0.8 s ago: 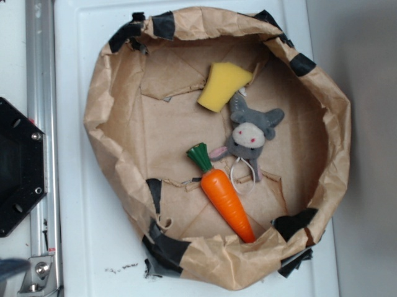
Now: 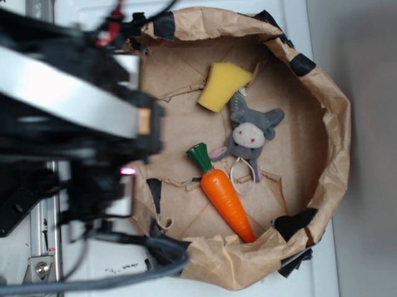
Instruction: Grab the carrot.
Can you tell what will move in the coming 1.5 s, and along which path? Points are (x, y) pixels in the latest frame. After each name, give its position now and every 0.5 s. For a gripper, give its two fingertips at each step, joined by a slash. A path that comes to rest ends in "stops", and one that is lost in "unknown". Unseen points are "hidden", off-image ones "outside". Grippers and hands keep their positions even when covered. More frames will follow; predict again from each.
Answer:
black robot gripper: (130, 197)/(136, 72) (214, 212)/(232, 128) (212, 213)/(249, 173) (212, 208)/(241, 193)

